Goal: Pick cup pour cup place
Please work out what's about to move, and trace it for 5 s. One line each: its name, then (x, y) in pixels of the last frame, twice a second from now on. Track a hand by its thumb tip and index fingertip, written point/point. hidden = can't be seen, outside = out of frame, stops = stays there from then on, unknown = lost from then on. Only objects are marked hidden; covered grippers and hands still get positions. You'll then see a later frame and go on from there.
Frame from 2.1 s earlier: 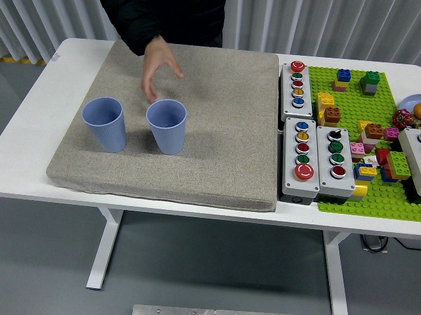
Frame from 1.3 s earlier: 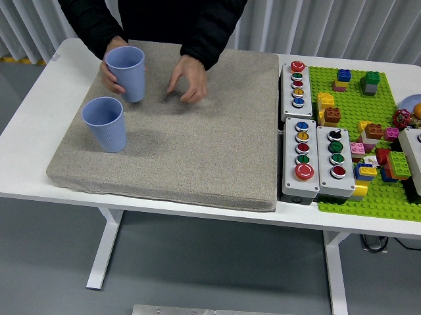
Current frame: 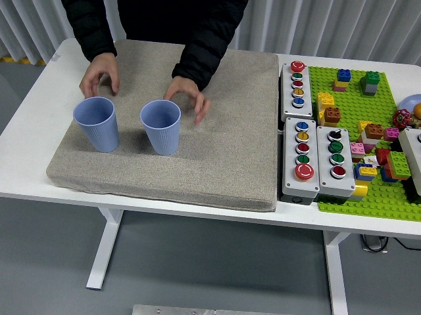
white and black robot hand: outside outside outside outside outside (26, 77)/(13, 70) (45, 88)/(27, 73) (64, 115)/(41, 93) (76, 135)/(56, 108) (87, 140)/(65, 113) (99, 138)/(75, 112)
human hand on the left: (116, 91)/(89, 99) (168, 19)/(174, 31) (180, 15)/(175, 18) (174, 1)/(168, 3) outside outside outside outside outside outside outside

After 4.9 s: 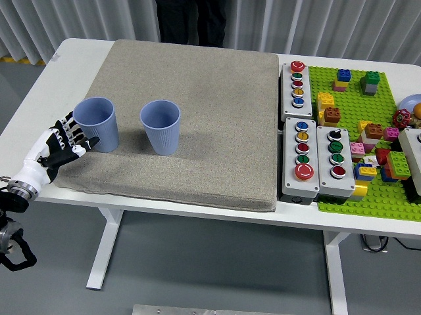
blue ribbed plastic cup: (97, 124) (97, 124) (97, 124) (97, 124) (97, 124) (99, 124) (100, 126) (103, 127) (111, 110) (114, 94) (118, 85)
white and black robot hand: (98, 138)/(74, 112) (104, 135)/(80, 111) (114, 133)/(90, 110) (116, 130)/(95, 111) (117, 130)/(99, 112) (120, 127)/(102, 112) (121, 128)/(104, 113) (123, 127)/(107, 112) (131, 121)/(110, 95) (134, 112)/(111, 76) (136, 108)/(118, 65)

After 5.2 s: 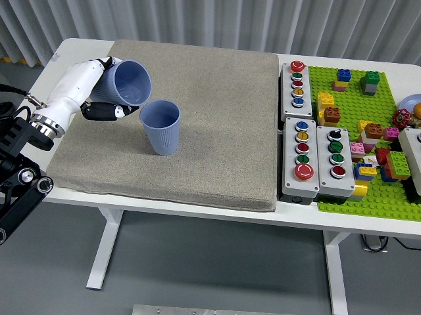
blue ribbed plastic cup: (121, 83) (125, 85) (126, 87) (126, 85) (126, 83) (127, 83) (125, 79) (108, 63) (101, 66) (94, 91) (91, 115)
white and black robot hand: (138, 107)/(123, 63) (138, 108)/(134, 64) (138, 109)/(138, 66) (136, 106)/(138, 65) (134, 103)/(137, 62) (136, 104)/(139, 63) (135, 99)/(136, 58) (127, 85)/(111, 41) (124, 78)/(98, 48) (116, 90)/(93, 77) (113, 109)/(91, 103)
human hand on the left: outside outside outside outside outside outside outside outside (232, 5)/(227, 7) (240, 14)/(237, 19) (237, 22)/(236, 28)

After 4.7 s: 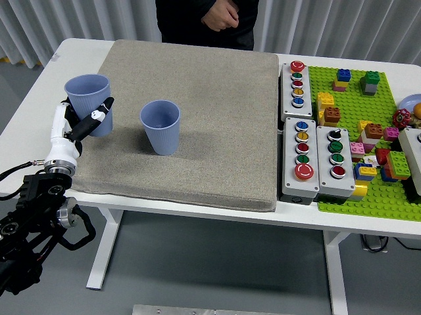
blue ribbed plastic cup: (90, 104) (92, 122) (93, 133) (92, 135) (92, 133) (93, 129) (94, 129) (96, 131) stops
white and black robot hand: (112, 99)/(90, 92) (114, 116)/(92, 110) (114, 128)/(93, 122) (114, 131)/(92, 124) (115, 130)/(92, 122) (115, 125)/(91, 117) (115, 124)/(91, 116) (117, 126)/(91, 116) (119, 128)/(91, 110) (121, 128)/(91, 103) (119, 127)/(86, 99)
human hand on the left: (237, 18)/(236, 25) (236, 25)/(236, 30) (237, 28)/(238, 33) (242, 28)/(243, 32) stops
human hand on the right: (216, 10)/(206, 21) (218, 10)/(213, 21) (221, 10)/(219, 22) (224, 10)/(223, 21) stops

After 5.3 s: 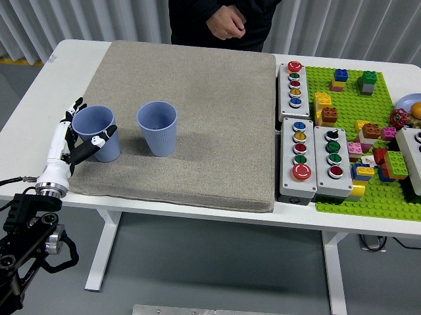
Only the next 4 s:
white and black robot hand: (115, 127)/(82, 98) (114, 125)/(81, 96) (56, 76)/(38, 62) (10, 51)/(6, 35) (1, 61)/(0, 37) (0, 70)/(0, 46) stops

